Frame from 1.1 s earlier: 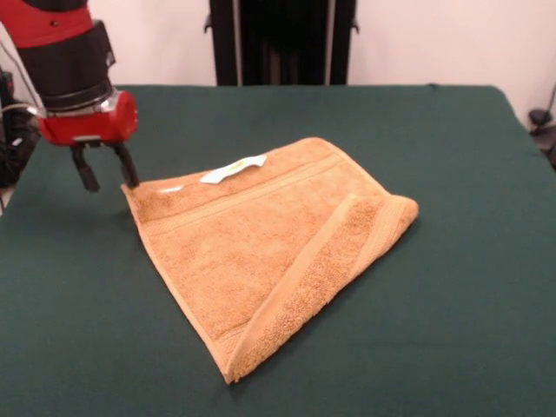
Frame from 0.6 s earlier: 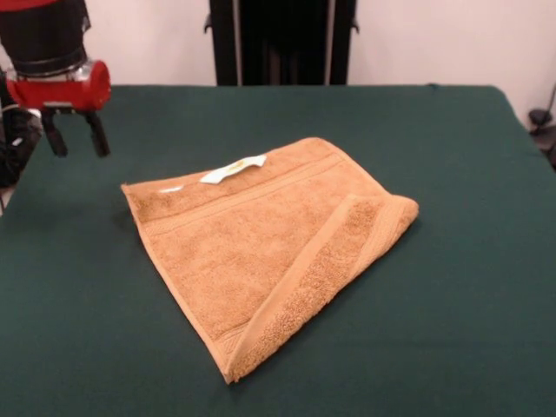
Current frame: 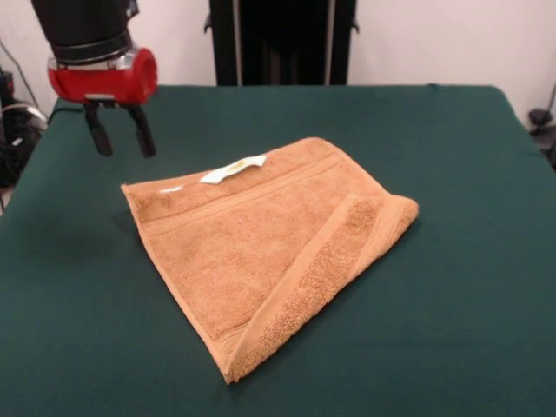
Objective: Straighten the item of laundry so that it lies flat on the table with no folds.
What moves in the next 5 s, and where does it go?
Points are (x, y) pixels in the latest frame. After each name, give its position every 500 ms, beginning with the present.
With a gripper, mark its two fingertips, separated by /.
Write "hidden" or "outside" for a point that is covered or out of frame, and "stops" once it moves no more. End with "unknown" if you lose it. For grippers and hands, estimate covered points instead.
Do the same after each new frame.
gripper: (151, 158)/(121, 157) (190, 188)/(163, 184) (225, 212)/(199, 203) (324, 242)/(297, 229) (381, 250)/(357, 234) (342, 229)/(324, 213) (318, 204)/(304, 189) (327, 204)/(312, 189) (327, 212)/(311, 197) (330, 237)/(313, 222) (333, 239)/(314, 225)

